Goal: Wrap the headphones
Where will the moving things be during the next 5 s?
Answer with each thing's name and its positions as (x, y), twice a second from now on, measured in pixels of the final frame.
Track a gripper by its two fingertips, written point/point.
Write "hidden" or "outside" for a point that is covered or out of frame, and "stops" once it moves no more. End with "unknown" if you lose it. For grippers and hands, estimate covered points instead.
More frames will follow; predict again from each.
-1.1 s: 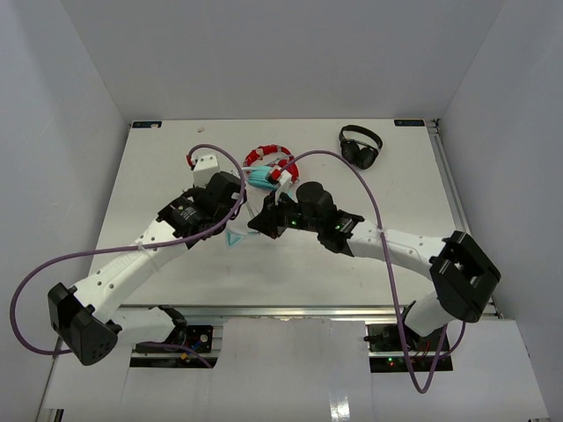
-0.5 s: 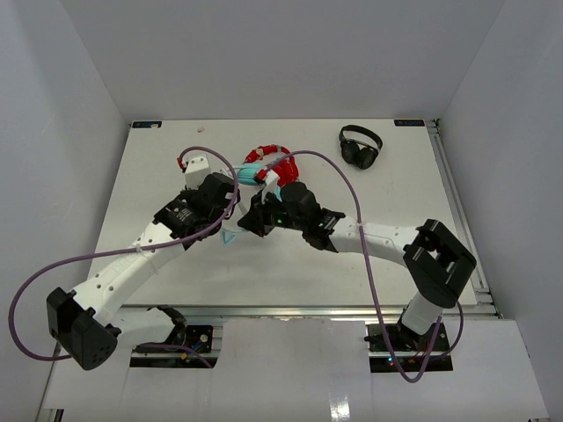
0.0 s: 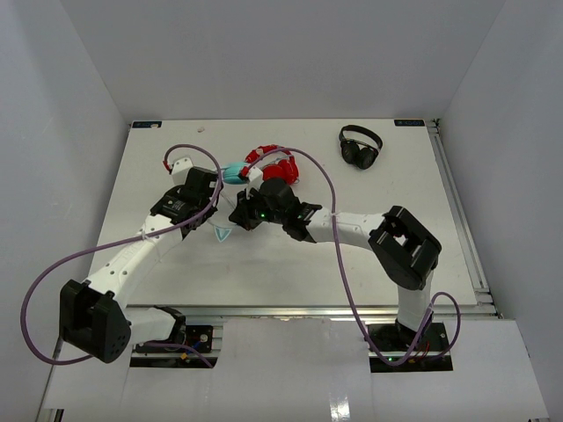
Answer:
teal cat-ear headphones: (235, 199) (235, 198) (239, 195) (240, 198) (239, 204) (237, 205) (236, 202) (235, 191) (229, 171) (199, 158) (170, 162)
robot's left gripper: (199, 209)/(203, 207) (199, 209)/(203, 207) (201, 207)/(205, 205) (201, 210)/(205, 208) (201, 212)/(204, 211) (198, 214)/(202, 212) (198, 213)/(202, 212) (197, 206)/(201, 204) (189, 186)/(193, 184) (166, 178)/(170, 176) (144, 186)/(146, 183)
robot's right gripper: (230, 217)/(230, 217) (231, 217)/(231, 217) (241, 213)/(242, 212) (252, 217)/(252, 217) (250, 220)/(250, 220) (242, 224)/(243, 223) (243, 224)/(249, 220) (260, 222)/(267, 217) (289, 226)/(297, 220) (297, 241)/(305, 235) (302, 239)/(310, 233)

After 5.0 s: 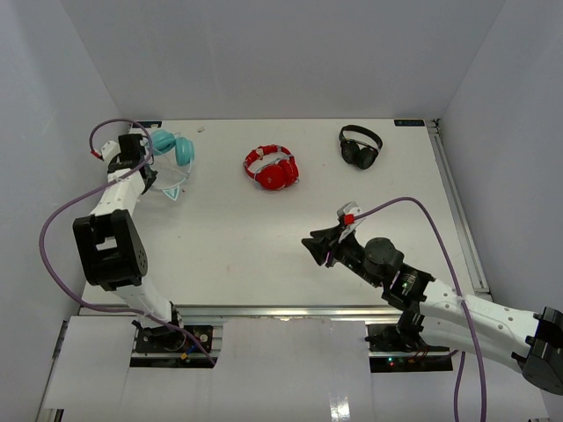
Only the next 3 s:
teal cat-ear headphones: (170, 162) (172, 179) (166, 180) stops
robot's left gripper: (144, 186)/(146, 183) (147, 202)/(149, 200) (141, 203)/(151, 191) (145, 199)/(162, 178) (194, 187)/(219, 176) (241, 229)/(262, 231) (244, 229)/(264, 236)
robot's right gripper: (302, 240)/(310, 233) (305, 239)/(313, 233) (307, 240)/(315, 234) (296, 242)/(317, 227) (292, 213)/(319, 207) (308, 227)/(337, 221) (308, 229)/(336, 223)

